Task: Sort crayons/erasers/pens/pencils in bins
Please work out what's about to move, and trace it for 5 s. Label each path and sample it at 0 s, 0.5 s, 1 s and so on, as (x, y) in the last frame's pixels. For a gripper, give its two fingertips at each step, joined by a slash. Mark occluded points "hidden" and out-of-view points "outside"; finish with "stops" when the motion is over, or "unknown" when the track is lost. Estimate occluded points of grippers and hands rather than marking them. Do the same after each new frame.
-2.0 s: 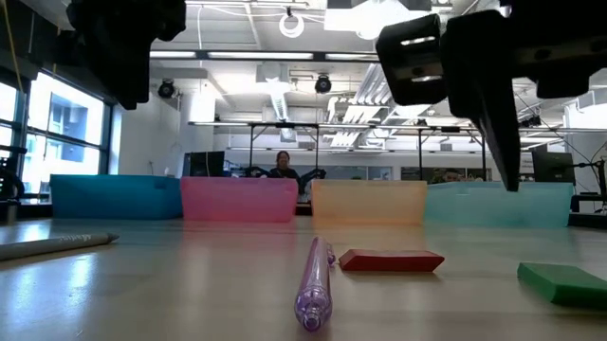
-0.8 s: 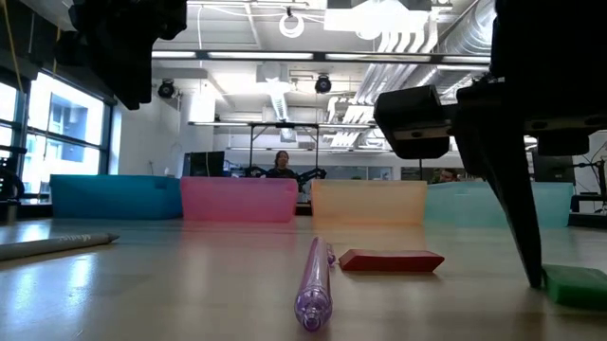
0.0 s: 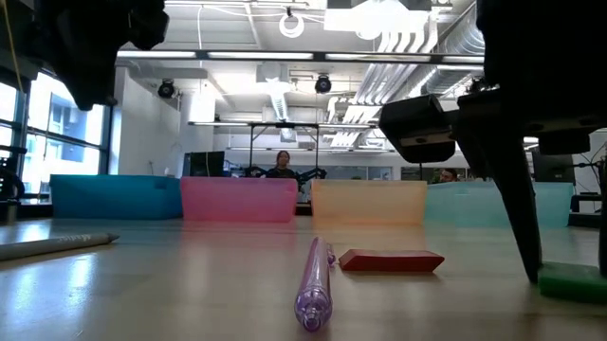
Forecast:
green eraser: (580, 283) (468, 222) (378, 169) (346, 153) (356, 164) hidden hidden hidden hidden hidden hidden
gray Sharpie marker: (46, 246) (46, 246) (46, 246) (46, 246) (46, 246) (46, 246) (46, 246) (46, 246) (46, 245) (44, 242) (69, 219)
robot's left gripper: (87, 83)/(97, 77) (72, 75)/(82, 68) (59, 69)/(70, 62) (77, 61)/(88, 50) (90, 56)/(102, 41) (93, 53)/(117, 26) (64, 96)/(90, 73) (38, 167)/(71, 154) (17, 218)/(50, 216) (25, 220)/(28, 220) (37, 205)/(38, 204)
robot's right gripper: (585, 287)/(534, 279) (490, 227)/(462, 225) (375, 161)/(365, 161) (348, 153)/(345, 152) (356, 161)/(358, 161) (370, 185)/(374, 186) (367, 187)/(373, 188) (371, 188)/(379, 189) (370, 173)/(377, 175) (379, 108)/(384, 114) (411, 49)/(407, 66)

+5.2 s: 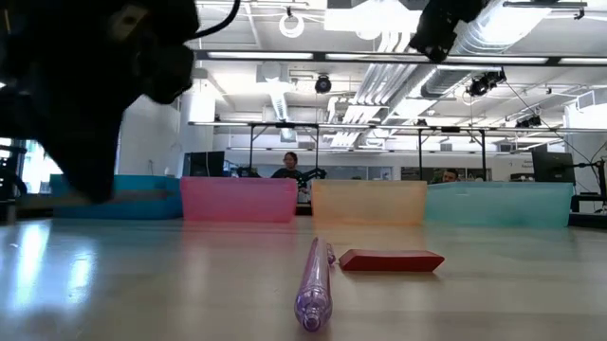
gray Sharpie marker: (93, 199) (311, 100) (389, 29) hidden hidden (391, 0) (388, 1) (390, 7) (406, 35) (428, 85) (450, 136)
robot's left gripper: (102, 159)/(103, 158) (316, 68)/(317, 67) outside outside outside outside outside outside (373, 51)/(381, 35) (352, 90)/(359, 79) (336, 108)/(342, 98)
robot's right gripper: (422, 26)/(413, 49) outside/(419, 7) outside outside outside outside outside outside (401, 31)/(401, 32) (442, 92)/(443, 92) (453, 145)/(454, 145)

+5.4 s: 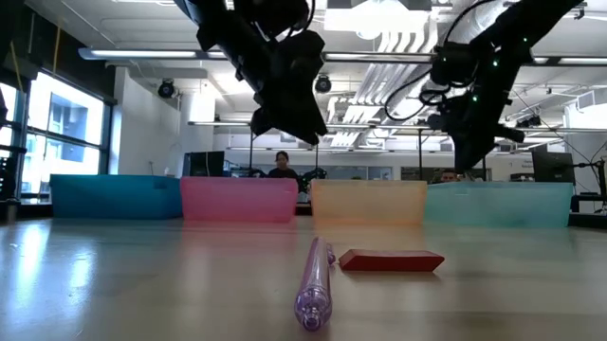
robot's left gripper: (320, 121)/(327, 112) (304, 131)/(312, 120) (283, 137)/(291, 127) (275, 126)/(292, 112) (268, 107)/(292, 91) (365, 15)/outside outside (343, 14)/outside (320, 87)/(347, 71) (317, 157)/(350, 143) (306, 159)/(341, 144)
robot's right gripper: (459, 173)/(460, 173) (471, 188)/(472, 188) (461, 185)/(471, 186) (443, 160)/(453, 162) (428, 130)/(436, 132) (437, 135)/(444, 136) stops

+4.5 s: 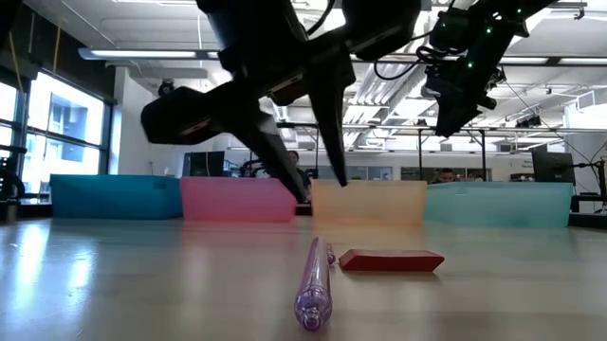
translucent purple pen: (316, 282) (316, 282) (316, 282) (316, 282) (268, 278) (221, 259) (321, 245) stops
robot's left gripper: (317, 157)/(350, 143) (306, 159)/(341, 144) (300, 193)/(337, 180) (306, 209)/(343, 196) (283, 226)/(297, 223) (299, 221)/(303, 221) (374, 179)/(374, 179) (395, 153)/(397, 152) (455, 109)/(475, 86) (431, 74)/(444, 58) (338, 80)/(342, 78)
robot's right gripper: (439, 137)/(446, 138) (438, 136)/(446, 138) (438, 136)/(445, 137) (438, 136)/(445, 137) (437, 136)/(445, 137) (441, 126)/(447, 127) (461, 108)/(465, 111) (481, 100)/(485, 105) (482, 102)/(486, 106) (489, 105)/(493, 109) (488, 104)/(492, 108)

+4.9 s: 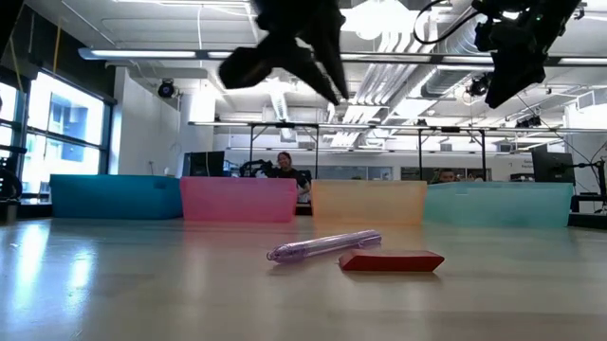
translucent purple pen: (324, 246) (324, 246) (324, 246) (324, 246) (324, 246) (324, 246) (321, 246) (286, 240) (259, 236) (279, 225) (365, 175)
robot's left gripper: (347, 75)/(353, 71) (341, 87)/(343, 86) (349, 95)/(374, 79) (355, 129)/(386, 110) (366, 170)/(399, 153) (349, 213)/(382, 202) (332, 224)/(359, 221) (307, 226)/(317, 228) (308, 228)/(311, 228) (326, 215)/(328, 214) (409, 165)/(411, 163)
robot's right gripper: (489, 105)/(493, 108) (486, 103)/(490, 108) (485, 103)/(489, 107) (484, 103)/(489, 108) (480, 102)/(485, 106) (478, 101)/(483, 105) (477, 101)/(482, 105) (477, 101)/(482, 105) (477, 101)/(482, 105) (477, 99)/(482, 104) (485, 86)/(488, 94)

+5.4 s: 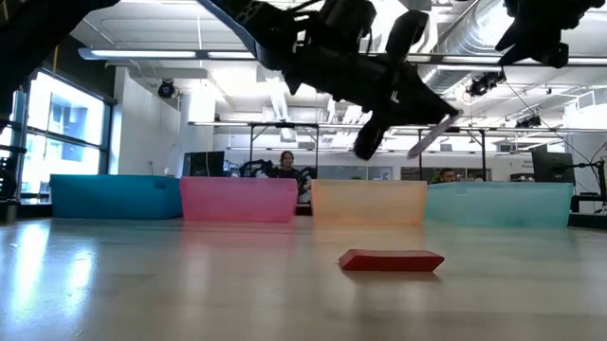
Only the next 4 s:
translucent purple pen: (434, 134) (428, 112) (421, 89) (414, 73) (410, 72) (412, 76) (416, 81) (436, 97) (451, 118)
robot's left gripper: (455, 96)/(457, 93) (437, 66)/(437, 64) (421, 53)/(421, 51) (413, 45)/(413, 44) (409, 44)/(409, 42) (409, 44)/(410, 42) (410, 46)/(410, 42) (413, 62)/(415, 44) (420, 78)/(424, 64)
robot's right gripper: (496, 55)/(499, 67) (492, 40)/(496, 54) (469, 25)/(474, 39) (439, 38)/(445, 52) (412, 59)/(419, 71) (402, 72)/(408, 80) (407, 80)/(409, 82) (425, 95)/(426, 96) (452, 117)/(453, 117)

